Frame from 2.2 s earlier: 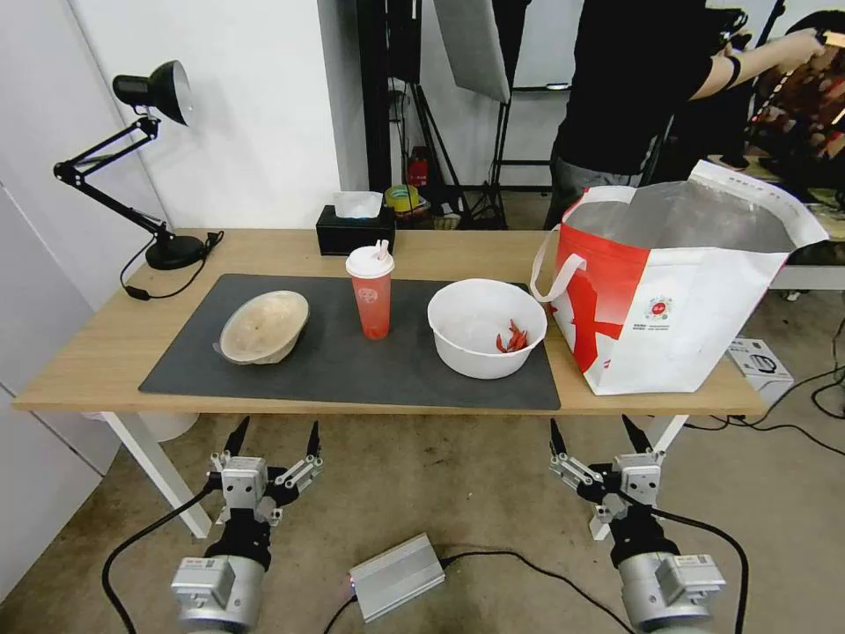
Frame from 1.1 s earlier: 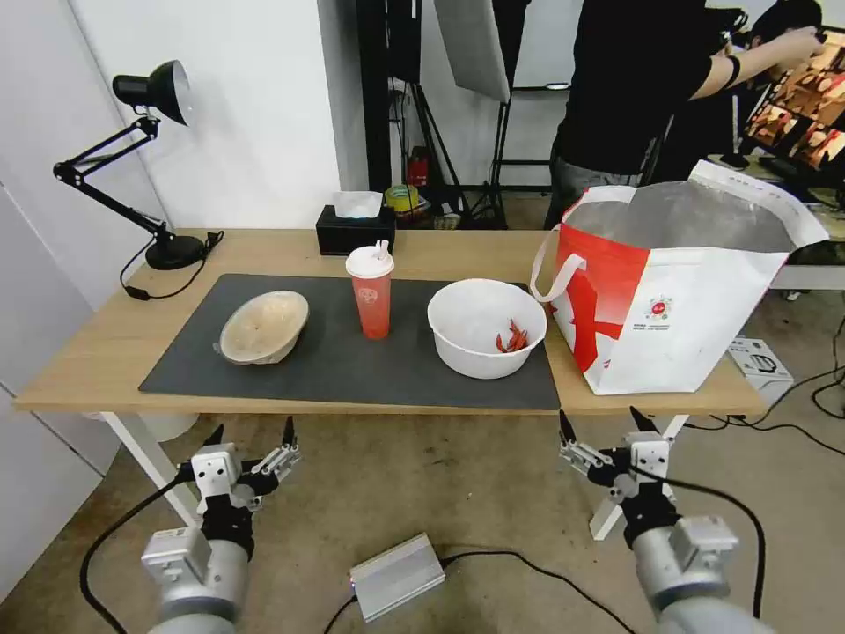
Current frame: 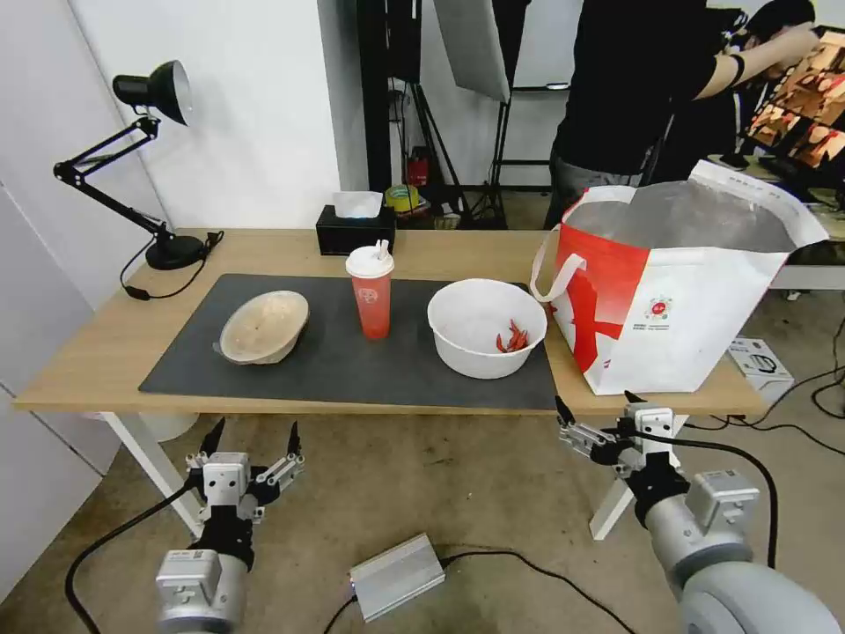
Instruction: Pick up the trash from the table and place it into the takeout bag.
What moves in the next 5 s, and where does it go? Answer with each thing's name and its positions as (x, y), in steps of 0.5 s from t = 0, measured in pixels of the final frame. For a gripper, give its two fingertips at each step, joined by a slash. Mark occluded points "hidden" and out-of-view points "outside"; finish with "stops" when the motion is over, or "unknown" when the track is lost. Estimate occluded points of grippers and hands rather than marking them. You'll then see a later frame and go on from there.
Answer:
robot's left gripper: (221, 424)/(297, 425) (213, 421)/(291, 422) (207, 423)/(286, 422) (204, 424)/(283, 422) (203, 424)/(282, 423) stops
robot's right gripper: (628, 394)/(558, 399) (579, 351)/(515, 366) (551, 288)/(491, 319) (520, 250)/(470, 292) (500, 276)/(460, 314) (472, 286)/(437, 322) (471, 296)/(436, 329) (468, 308)/(432, 341) (472, 316)/(435, 347) stops

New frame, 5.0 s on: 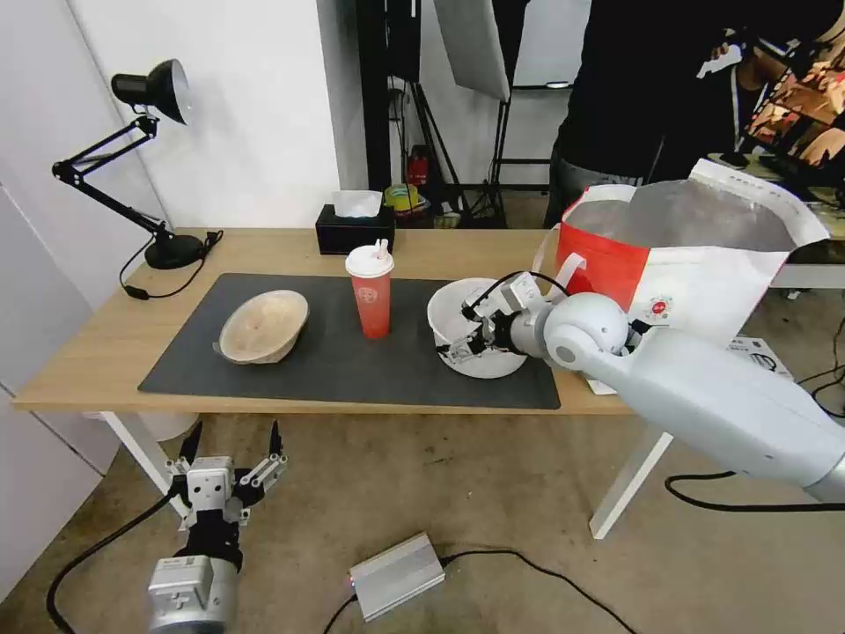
white plastic bowl: (486, 328) (486, 328) (486, 328) (489, 328) (489, 326) (483, 323) (483, 325) (479, 321) (463, 303) (454, 277) (476, 215)
robot's right gripper: (475, 319)/(438, 349) (476, 321)/(440, 350) (472, 322)/(436, 351) (457, 330)/(432, 350) (442, 340)/(435, 345) (440, 345)/(440, 345) (441, 349)/(441, 349) (433, 338)/(433, 338) (411, 330)/(411, 330) (398, 300)/(398, 300) (421, 238)/(421, 238)

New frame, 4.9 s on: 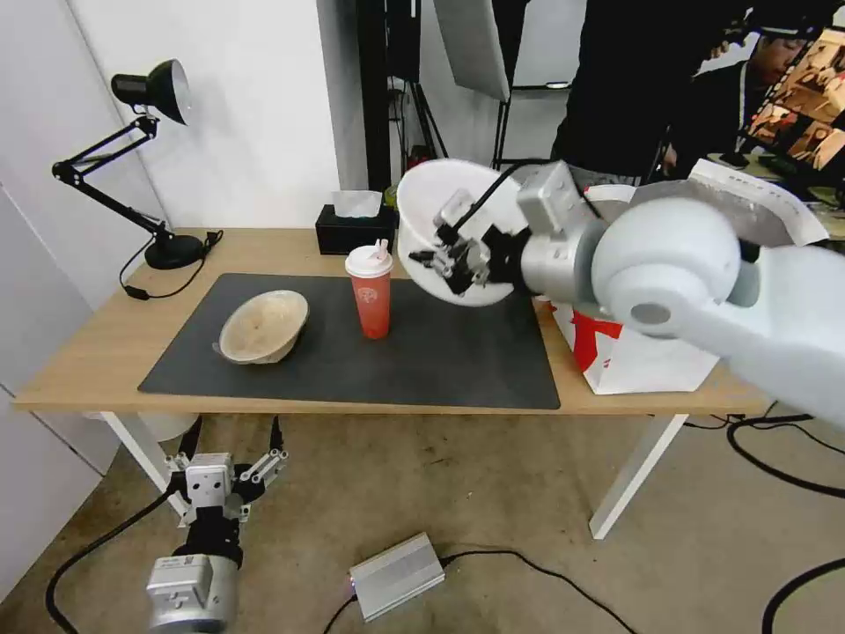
white plastic bowl: (469, 232) (507, 147) (568, 120) (624, 137) (661, 165) (671, 202) (669, 213) hidden hidden hidden hidden
robot's right gripper: (412, 258)/(412, 258) (444, 177)/(444, 177) (518, 136)/(518, 137) (577, 159)/(576, 159) (610, 184)/(609, 184) (619, 219)/(619, 219) (619, 235)/(619, 235) (624, 230)/(609, 243) (641, 212)/(598, 247) (640, 149)/(582, 191) (593, 93)/(526, 136)

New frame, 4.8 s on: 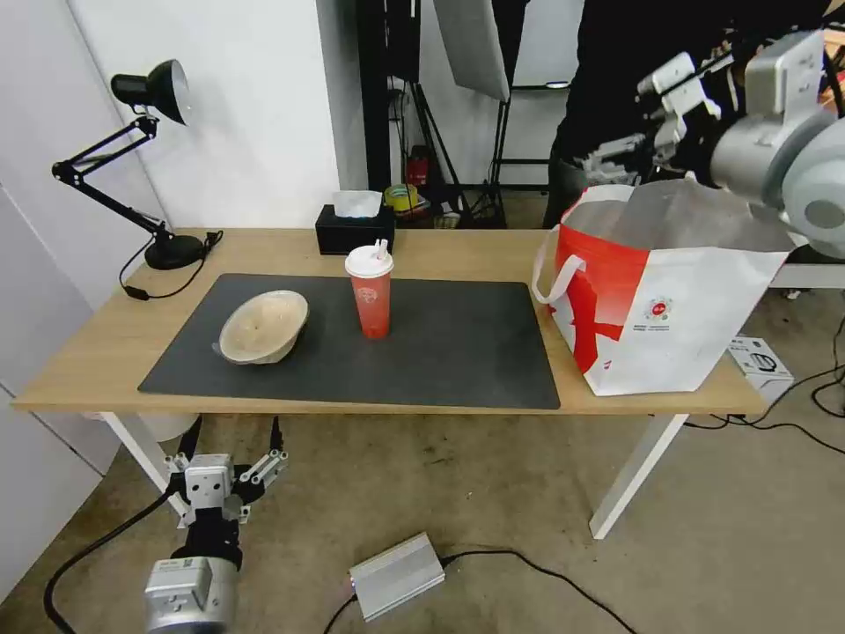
robot's right gripper: (630, 101)/(564, 146) (567, 127)/(501, 163) (673, 116)/(587, 162) (719, 203)/(625, 233) (688, 313)/(607, 324) (661, 361)/(585, 369) (655, 387)/(582, 393) (652, 417)/(582, 417) (646, 434)/(577, 431) (645, 432)/(576, 429) (593, 388)/(529, 397)

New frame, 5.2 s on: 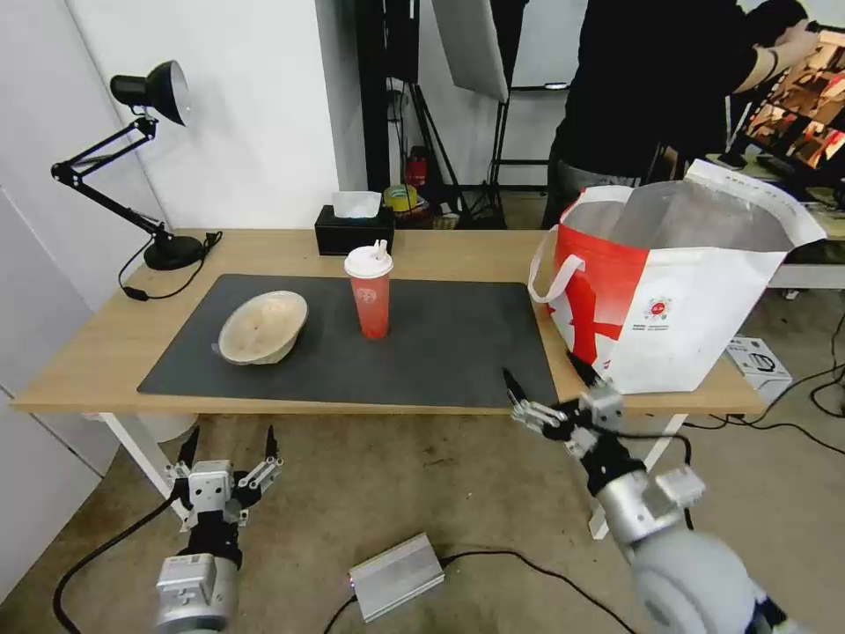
robot's left gripper: (196, 433)/(272, 429) (191, 433)/(267, 429) (186, 434)/(263, 430) (185, 433)/(263, 429) (180, 432)/(259, 427) (174, 431)/(253, 425) (170, 431)/(250, 425) (165, 432)/(246, 426) (170, 433)/(250, 427) stops
robot's right gripper: (571, 358)/(509, 375) (505, 300)/(453, 323) (452, 292)/(405, 311) (429, 302)/(383, 319) (414, 302)/(368, 316) (403, 306)/(356, 319) (399, 307)/(353, 319) (407, 306)/(362, 316) (418, 303)/(375, 311) stops

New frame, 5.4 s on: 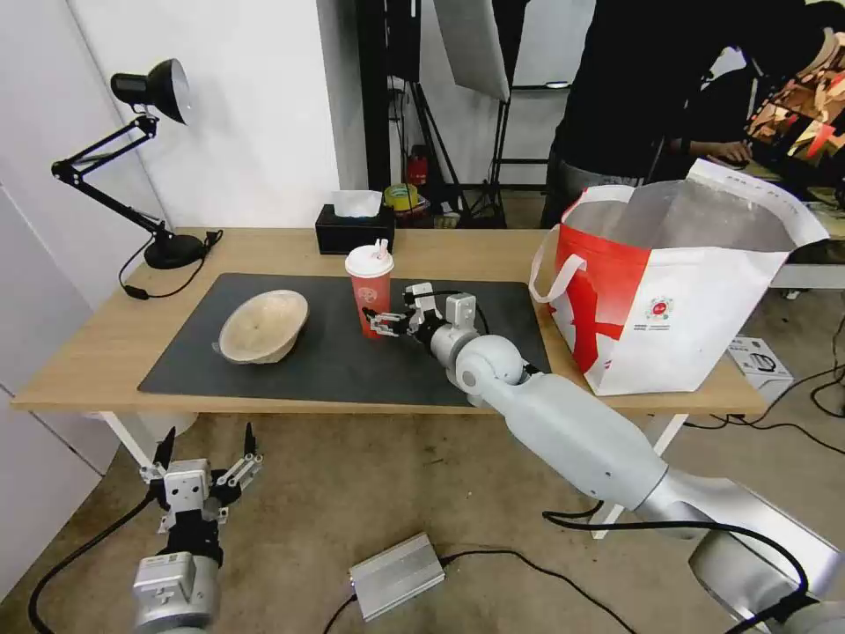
red cup with white lid: (371, 289) (371, 289) (371, 289) (371, 289) (371, 289) (372, 289) (377, 286) (393, 265) (432, 192) (472, 119) (495, 75)
robot's right gripper: (406, 300)/(364, 310) (405, 299)/(362, 309) (400, 298)/(358, 308) (397, 293)/(355, 303) (387, 288)/(345, 298) (373, 291)/(350, 297) (371, 294)/(364, 296) (378, 285)/(373, 286) (379, 225)/(375, 227) (425, 144)/(421, 147) (527, 80)/(523, 84)

